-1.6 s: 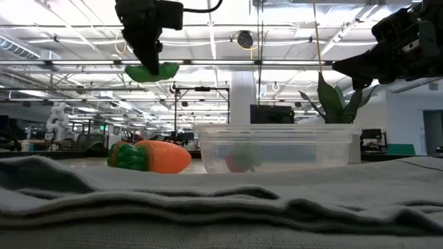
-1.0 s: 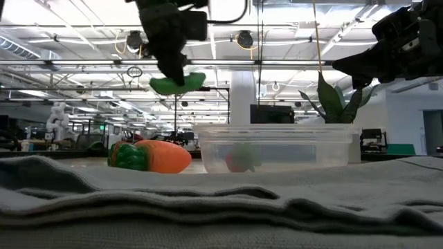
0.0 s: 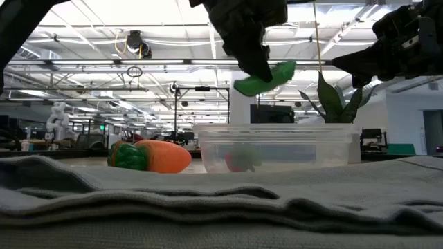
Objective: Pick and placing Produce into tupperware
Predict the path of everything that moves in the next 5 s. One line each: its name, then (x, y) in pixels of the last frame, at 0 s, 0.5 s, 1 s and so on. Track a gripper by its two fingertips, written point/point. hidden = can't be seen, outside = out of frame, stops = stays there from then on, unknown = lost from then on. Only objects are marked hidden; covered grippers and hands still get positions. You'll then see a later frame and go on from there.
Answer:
green toy pea pod: (265, 79) (275, 98) (285, 118) (288, 131) (288, 140) (289, 144) (293, 145) (296, 151) (299, 155) stops
robot's left gripper: (272, 86)/(269, 81) (281, 124)/(276, 122) (292, 125)/(285, 124) (298, 133)/(291, 133) (292, 149)/(284, 151) (292, 149)/(285, 150) (300, 144)/(295, 145) (301, 154)/(295, 155) (300, 159)/(294, 161) (302, 159)/(293, 160) (294, 152)/(285, 154)

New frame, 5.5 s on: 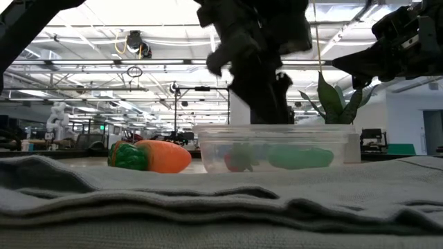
robot's left gripper: (288, 128)/(278, 127) (252, 81)/(252, 80) (206, 37)/(206, 37) (185, 19)/(185, 19) (189, 11)/(189, 11) outside (129, 27)/(129, 27) (125, 36)/(125, 36) (125, 38)/(124, 38) (138, 12)/(138, 12) outside
robot's right gripper: (332, 66)/(332, 66) (332, 67)/(332, 67) (332, 65)/(332, 65) (332, 64)/(332, 64) (332, 62)/(332, 62) (333, 59)/(333, 59) stops

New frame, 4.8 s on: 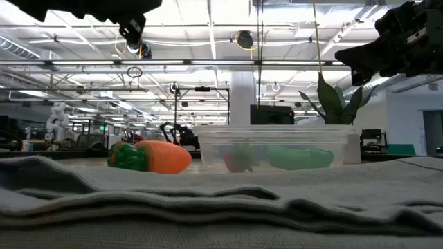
orange toy carrot: (150, 157) (150, 157) (150, 157) (150, 157) (150, 157) (150, 157) (150, 157) (150, 157) (150, 157) (138, 156) (136, 156)
robot's left gripper: outside outside outside outside (190, 15)/outside (209, 20)/outside (178, 82)/(195, 57) (157, 121)/(175, 102) (155, 138)/(172, 123) (155, 162)/(172, 152) (151, 175)/(162, 167)

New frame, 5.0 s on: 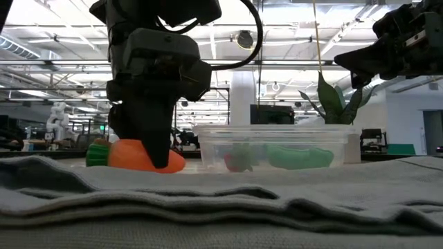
orange toy carrot: (136, 156) (136, 155) (138, 138) (152, 63) (161, 39) (170, 29) (176, 24) (163, 8) (157, 4) (177, 16) (205, 41)
robot's left gripper: (151, 175)/(162, 167) (153, 173)/(157, 168) (157, 155)/(160, 148) (173, 76)/(175, 59) (182, 36)/(178, 18) (190, 37)/(186, 21) (193, 35)/(189, 22) outside outside (192, 14)/(188, 3) (220, 34)/(216, 22)

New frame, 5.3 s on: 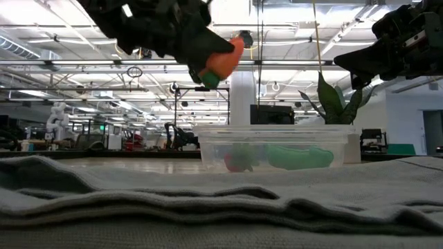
green toy pea pod: (300, 157) (300, 157) (300, 157) (300, 157) (301, 157) (302, 157) (304, 157) (305, 157) (305, 152) (304, 141) (298, 147)
orange toy carrot: (222, 62) (248, 82) (250, 113) (249, 130) (248, 138) (246, 141) (245, 144) (245, 145) (247, 146) (252, 150) (251, 152)
clear plastic container: (274, 149) (274, 149) (274, 149) (274, 149) (274, 149) (273, 149) (272, 149) (271, 149) (268, 144) (258, 131) (256, 134)
red toy strawberry: (240, 158) (240, 158) (240, 158) (240, 158) (240, 158) (239, 158) (237, 158) (237, 158) (234, 155) (224, 147) (219, 149)
robot's left gripper: (237, 60)/(234, 48) (265, 80)/(264, 69) (267, 114)/(266, 104) (266, 125)/(265, 118) (266, 140)/(264, 136) (265, 142)/(262, 139) (261, 146)/(258, 141) (261, 146)/(258, 141) (263, 153)/(261, 148) (266, 157)/(263, 152) (272, 157)/(266, 152)

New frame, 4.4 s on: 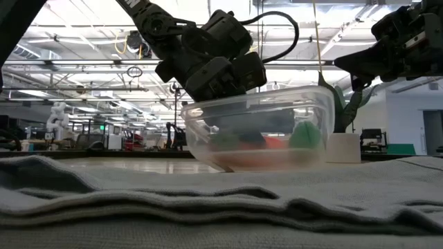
green toy pea pod: (305, 140) (299, 145) (293, 158) (292, 158) (292, 158) (293, 158) (293, 158) (296, 158) (298, 158) (303, 158) (322, 157)
orange toy carrot: (252, 149) (251, 151) (247, 154) (239, 155) (239, 155) (238, 154) (237, 154) (237, 154) (236, 154) (237, 154) (243, 155)
clear plastic container: (258, 130) (256, 133) (254, 146) (258, 147) (258, 147) (258, 147) (258, 147) (259, 146) (259, 146) (261, 146) (267, 145)
red toy strawberry: (225, 146) (221, 148) (210, 157) (209, 158) stops
robot's left gripper: (266, 157)/(263, 152) (271, 157)/(266, 151) (272, 148)/(265, 144) (279, 122)/(275, 124) (251, 110)/(251, 112) (239, 132)/(239, 132) (247, 129)/(247, 129) (245, 133)/(245, 133) (245, 137)/(245, 137) (240, 141)/(240, 141) (241, 138)/(241, 138)
robot's right gripper: (334, 65)/(334, 65) (334, 65)/(334, 65) (334, 65)/(334, 65) (334, 67)/(334, 67) (336, 74)/(336, 74) (342, 59)/(342, 59) (341, 59)/(341, 59) (339, 60)/(339, 60) (337, 64)/(337, 64) stops

